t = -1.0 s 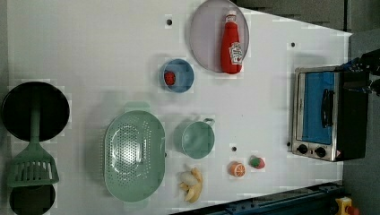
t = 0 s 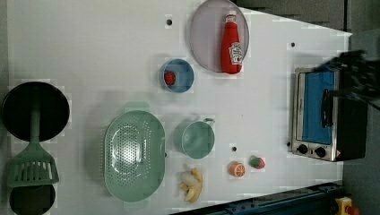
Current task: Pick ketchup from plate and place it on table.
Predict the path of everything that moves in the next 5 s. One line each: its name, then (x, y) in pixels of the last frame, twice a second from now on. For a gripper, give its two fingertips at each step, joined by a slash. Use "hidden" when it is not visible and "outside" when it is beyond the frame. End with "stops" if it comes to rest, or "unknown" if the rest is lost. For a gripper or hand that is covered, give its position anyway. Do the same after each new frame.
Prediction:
red ketchup bottle: (232, 45) (232, 45) (232, 45) (232, 45) (232, 45) (231, 43) (242, 46) (289, 41) (296, 55) (280, 81) (263, 106)
black robot gripper: (312, 69)/(329, 93) (273, 65)/(291, 79) (237, 60)/(256, 65) (229, 53)/(248, 56) (221, 45)/(239, 48) (220, 46)/(237, 46) (230, 48)/(247, 49) (276, 42)/(298, 44) (282, 55)/(305, 58) (267, 80)/(287, 83) (252, 104)/(270, 108)

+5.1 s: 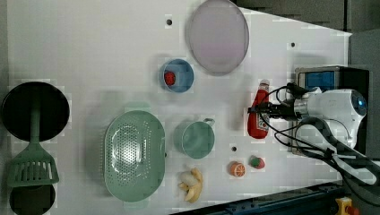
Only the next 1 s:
red ketchup bottle: (259, 112) (251, 110) (251, 110)
black robot gripper: (248, 110)/(266, 114) (255, 97)/(273, 105) (288, 67)/(309, 72)

